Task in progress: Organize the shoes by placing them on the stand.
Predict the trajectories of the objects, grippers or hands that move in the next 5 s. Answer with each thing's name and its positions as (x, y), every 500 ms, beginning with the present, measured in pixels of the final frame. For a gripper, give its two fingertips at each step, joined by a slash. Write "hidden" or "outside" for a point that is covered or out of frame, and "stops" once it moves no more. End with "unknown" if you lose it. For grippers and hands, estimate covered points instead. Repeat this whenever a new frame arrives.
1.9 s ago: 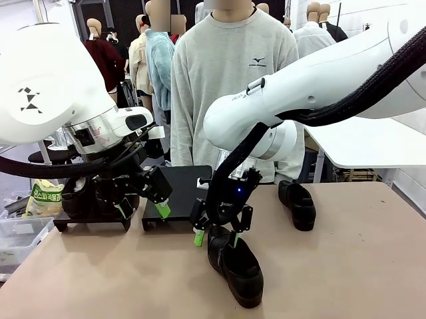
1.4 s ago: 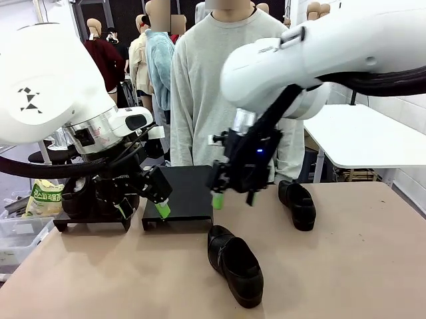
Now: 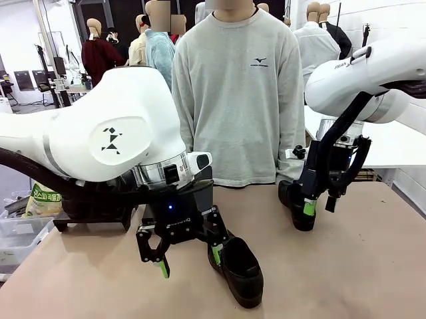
black leather shoe: (236, 266) (236, 266) (236, 266) (236, 266) (236, 266) (236, 266) (236, 266) (238, 264) (229, 258) (192, 239) (159, 217)
robot's left gripper: (216, 261)/(170, 272) (229, 244)/(197, 269) (237, 265)/(204, 287) (238, 263)/(206, 284) (239, 264)/(208, 285) (238, 272)/(213, 289) (233, 280)/(222, 288) (234, 282)/(233, 283) (240, 270)/(239, 270) (170, 252)/(168, 252) (140, 228)/(139, 228)

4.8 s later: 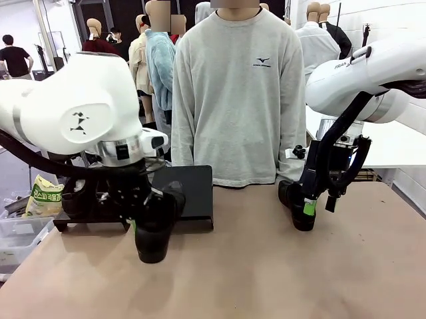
black leather shoe: (159, 222) (160, 209) (160, 192) (160, 184) (163, 185) (164, 185) (163, 185) stops
robot's left gripper: (142, 231)/(140, 231) (142, 232)/(141, 232) (147, 194)/(146, 194) (143, 200)/(142, 201) (147, 194)/(146, 195) (152, 195)/(151, 195) (151, 195)/(150, 196) (151, 197)/(150, 197) (157, 193)/(145, 195) (162, 186)/(138, 191) (163, 189)/(135, 194)

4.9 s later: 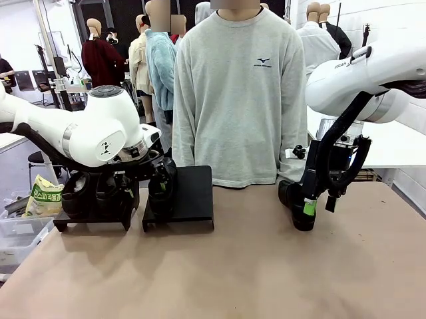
robot's left gripper: (163, 189)/(135, 194) (163, 188)/(135, 193) (175, 185)/(146, 189) (210, 205)/(177, 209) (208, 212)/(174, 216) stops
robot's right gripper: (329, 212)/(308, 214) (329, 212)/(308, 214) (329, 212)/(308, 214) (329, 212)/(308, 214) (329, 211)/(307, 214) (311, 184)/(287, 190) (299, 189)/(274, 194) (302, 196)/(276, 202) (298, 200)/(273, 206) (297, 207)/(274, 212) (293, 211)/(283, 212)

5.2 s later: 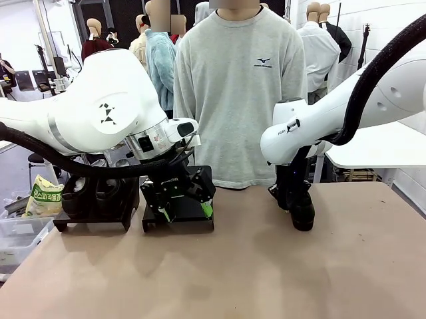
black leather shoe: (297, 205) (291, 201) (287, 214) (284, 234) (280, 252) (276, 264) stops
robot's right gripper: (290, 211)/(287, 212) (287, 210)/(286, 210) (280, 214)/(279, 214) (277, 248)/(276, 248) (271, 261)/(270, 261) (274, 256)/(258, 257) (281, 247)/(250, 248) (283, 239)/(250, 241) (283, 240)/(250, 242) (283, 239)/(250, 241) (323, 205)/(295, 213)

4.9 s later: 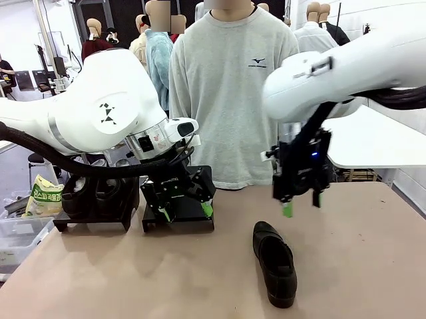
black leather shoe: (276, 264) (276, 264) (276, 264) (276, 264) (276, 264) (276, 264) (276, 264) (276, 264) (277, 264) (275, 236) (219, 187)
robot's left gripper: (209, 214)/(175, 217) (240, 228)/(203, 230) (265, 253)/(227, 246) (269, 245)/(233, 247) (276, 250)/(241, 255) (278, 264)/(243, 269) (273, 270)/(249, 274) (269, 269)/(262, 270) (267, 270)/(265, 270) (265, 241)/(263, 242) (207, 192)/(205, 192)
robot's right gripper: (311, 210)/(282, 218) (354, 211)/(325, 216) (356, 215)/(327, 219) stops

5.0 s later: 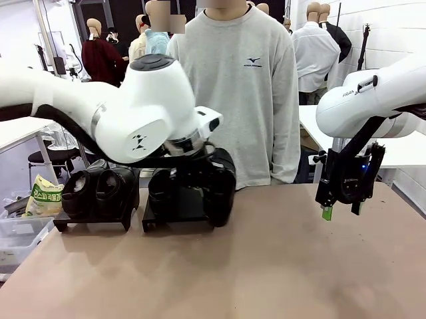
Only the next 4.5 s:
black leather shoe: (219, 187) (216, 183) (198, 178) (201, 181) (202, 183) (201, 186) stops
robot's left gripper: (207, 192)/(205, 192) (202, 189)/(200, 190) (184, 183)/(183, 183) (189, 188)/(188, 189) (189, 190)/(187, 190) (190, 188)/(187, 189) (191, 180)/(175, 183) (197, 169)/(169, 174) stops

